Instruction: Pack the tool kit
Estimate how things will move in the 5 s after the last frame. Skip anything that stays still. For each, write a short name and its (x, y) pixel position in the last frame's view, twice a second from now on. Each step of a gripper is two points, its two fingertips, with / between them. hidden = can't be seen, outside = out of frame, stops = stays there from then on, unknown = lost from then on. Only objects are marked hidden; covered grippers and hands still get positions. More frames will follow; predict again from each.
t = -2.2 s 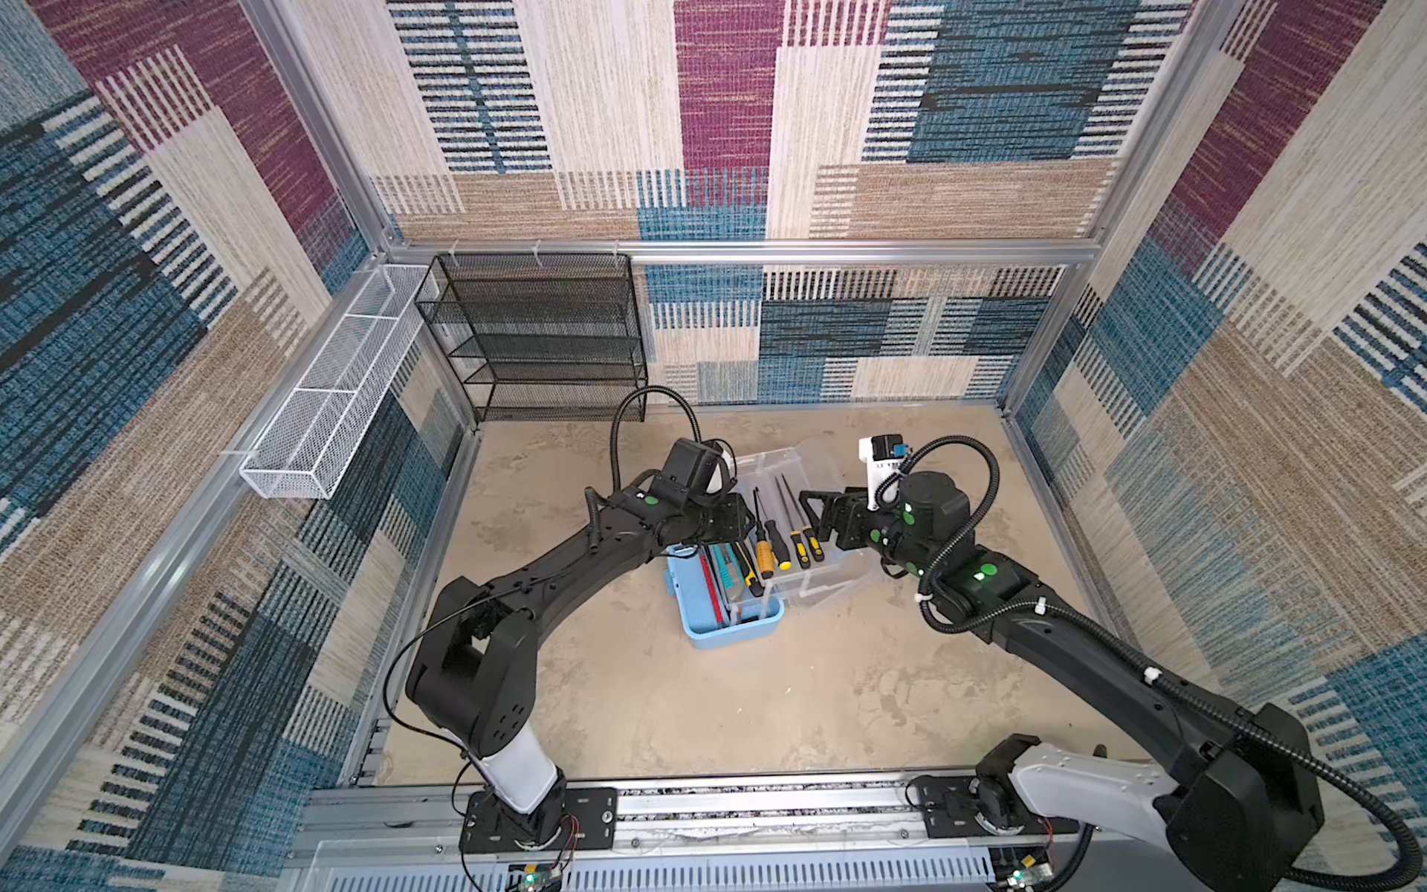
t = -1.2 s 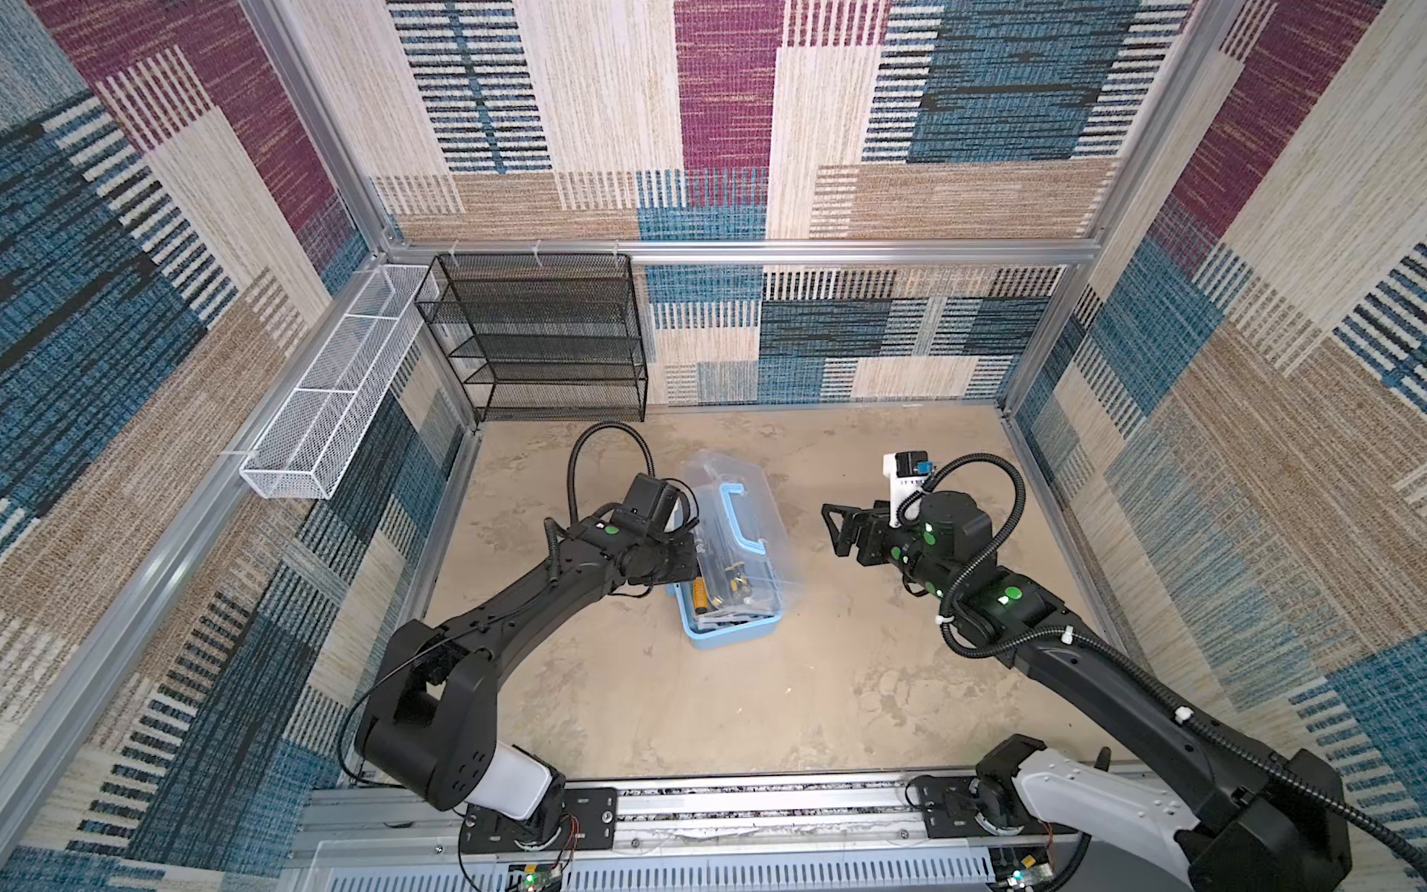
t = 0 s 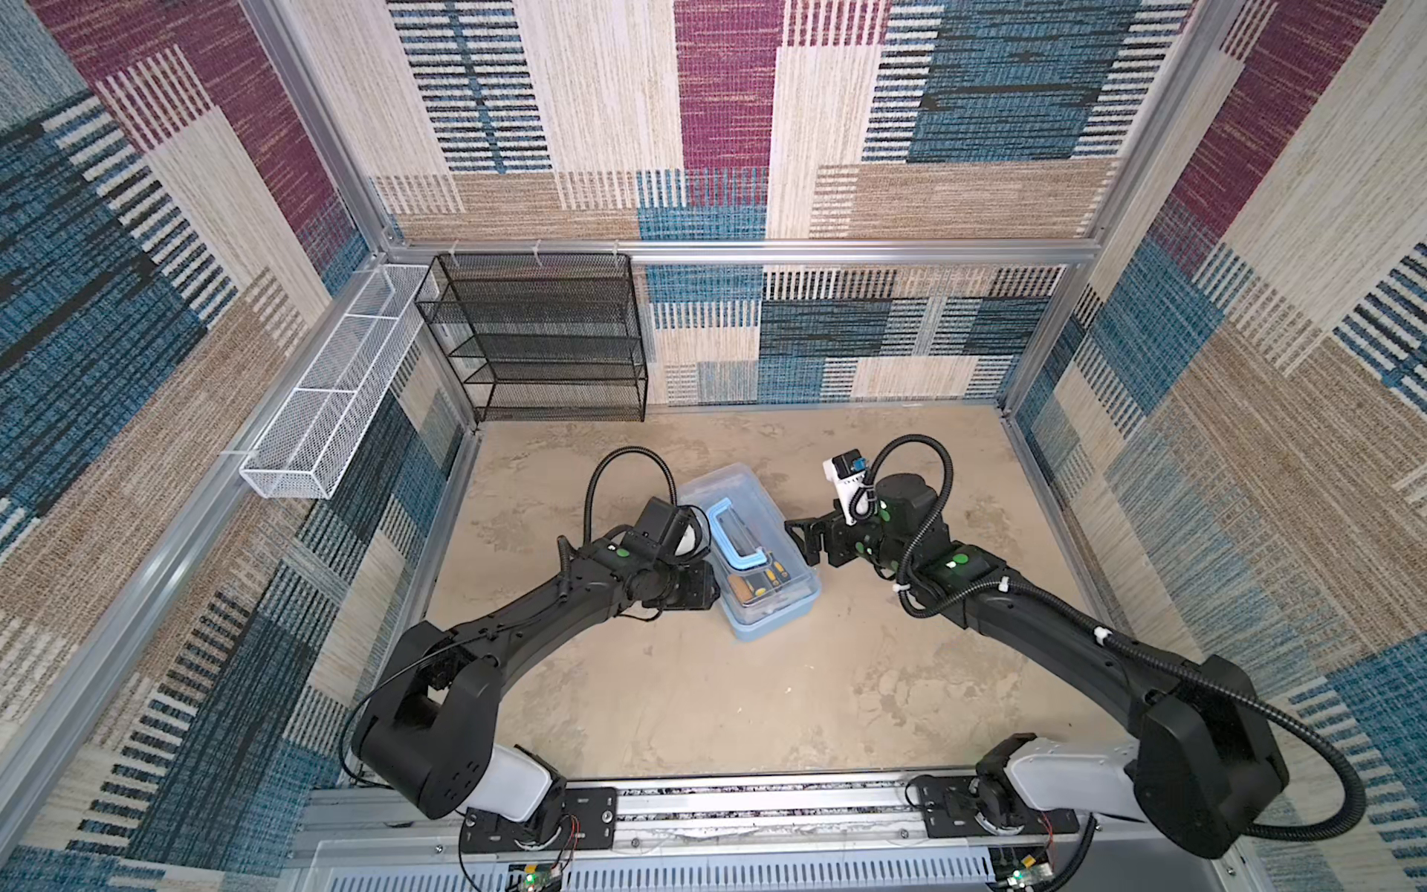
robot's left gripper: (695, 594)/(718, 593) (658, 611)/(699, 615) (639, 616)/(693, 623) (642, 611)/(696, 619) (650, 608)/(703, 620) (653, 605)/(706, 618) (658, 605)/(710, 619) (667, 591)/(719, 603) (669, 586)/(719, 599) (669, 582)/(715, 594) (665, 579)/(707, 590)
robot's right gripper: (786, 525)/(832, 504) (757, 520)/(799, 495) (750, 528)/(789, 506) (751, 529)/(789, 508) (754, 536)/(793, 517) stops

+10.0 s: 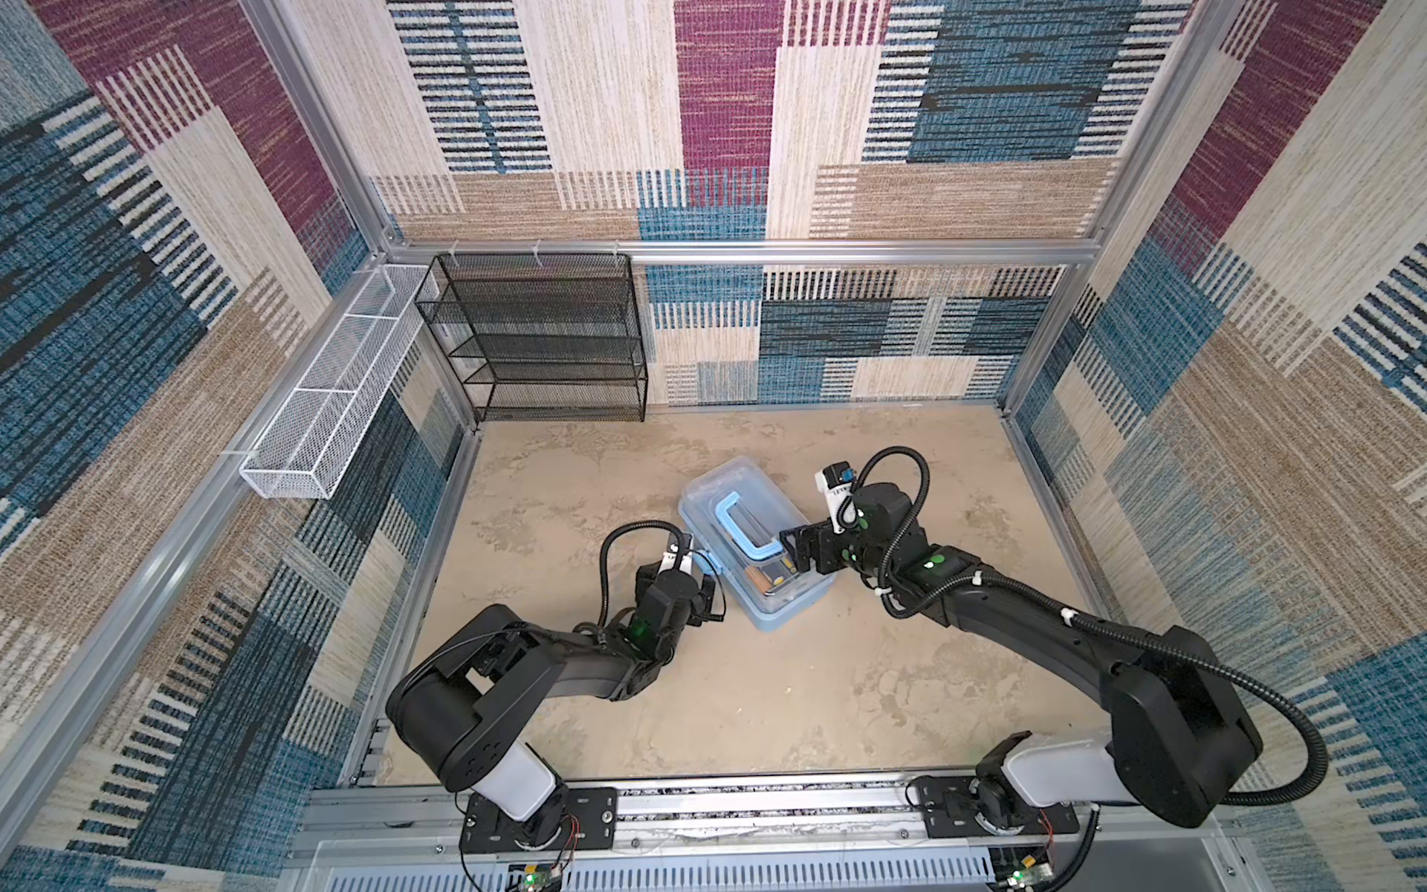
robot's right gripper: (781, 536)/(826, 523) (782, 534)/(824, 522) (752, 535)/(780, 523) (722, 552)/(738, 544) (712, 556)/(724, 550) (709, 556)/(722, 549) (714, 555)/(727, 547) (721, 552)/(734, 545) (732, 549)/(746, 541) (735, 548)/(752, 539) (709, 565)/(724, 556)

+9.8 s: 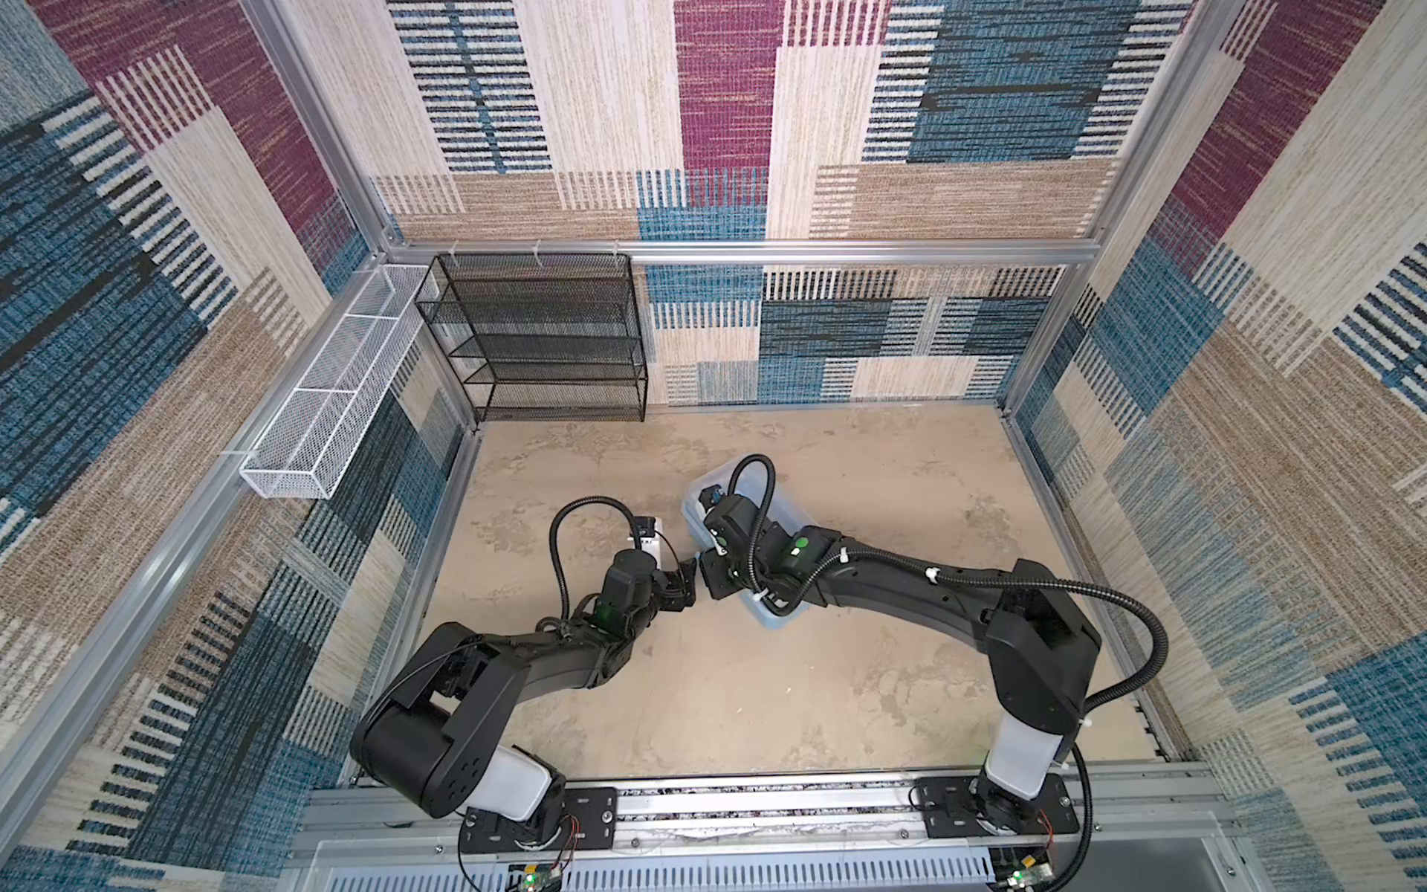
robot's right gripper: (701, 567)/(719, 559) (708, 557)/(732, 548) (727, 557)/(743, 551) (723, 562)/(733, 559) (716, 562)/(730, 557) (719, 562)/(728, 558) (721, 563)/(730, 559) (722, 563)/(731, 560) (722, 564)/(732, 561) (722, 558)/(733, 554) (763, 534)/(800, 523)

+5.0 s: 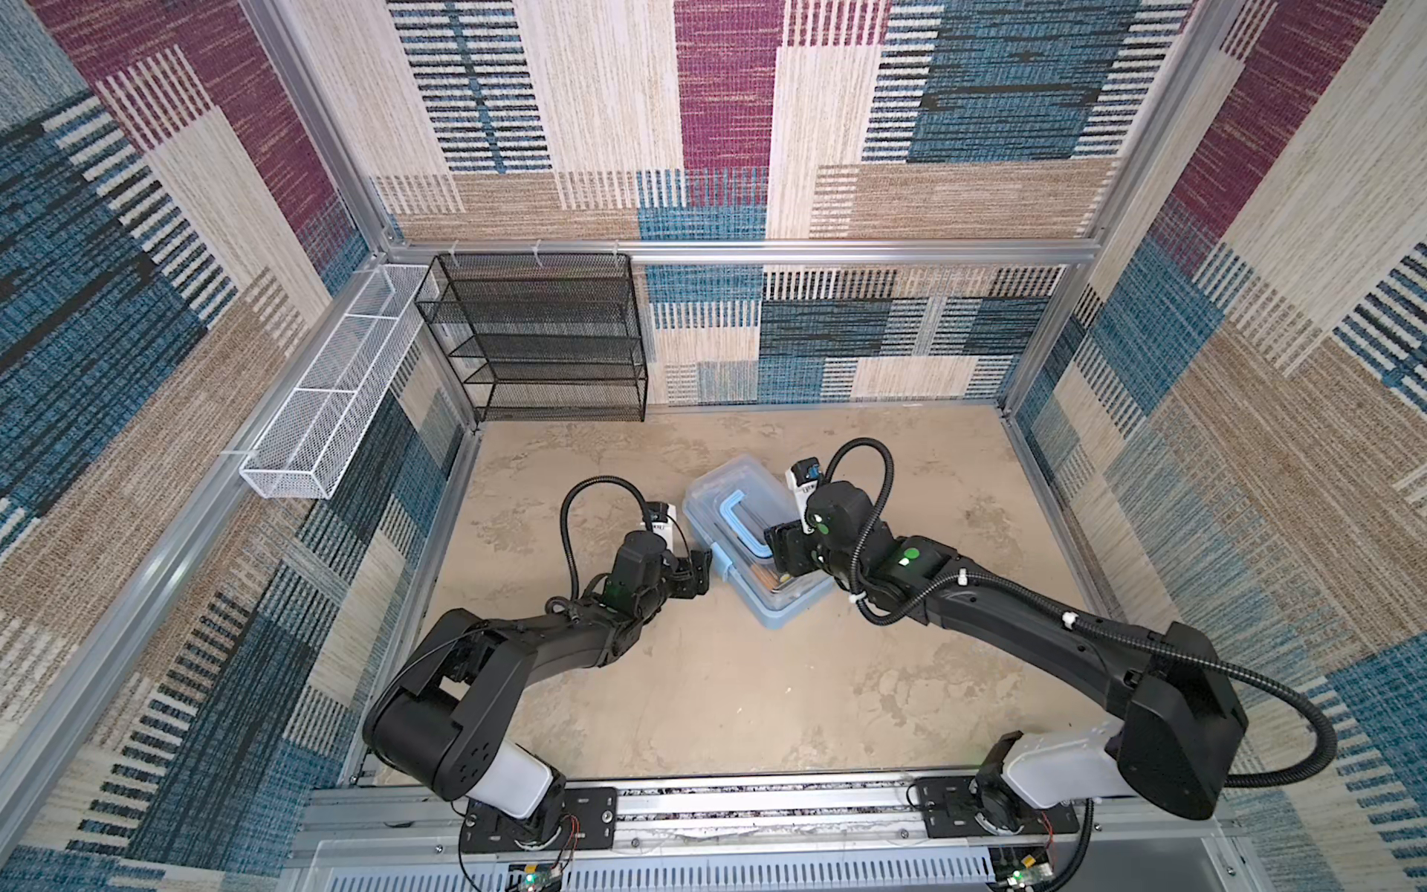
robot's left gripper: (672, 553)/(711, 554) (674, 554)/(713, 554) (677, 555)/(716, 555) (679, 558)/(714, 559) (680, 561)/(714, 561) (684, 557)/(717, 556) (693, 562)/(726, 563) (685, 557)/(724, 558) (652, 557)/(703, 556) (625, 556)/(681, 554) (603, 558)/(662, 555)
robot's right gripper: (765, 534)/(804, 522) (778, 532)/(827, 514) (770, 532)/(815, 513) (766, 533)/(807, 516) (768, 532)/(807, 515) (771, 531)/(807, 515) (773, 531)/(809, 516) (775, 531)/(813, 520) (785, 523)/(835, 513) (890, 516)/(952, 518) (927, 530)/(989, 536)

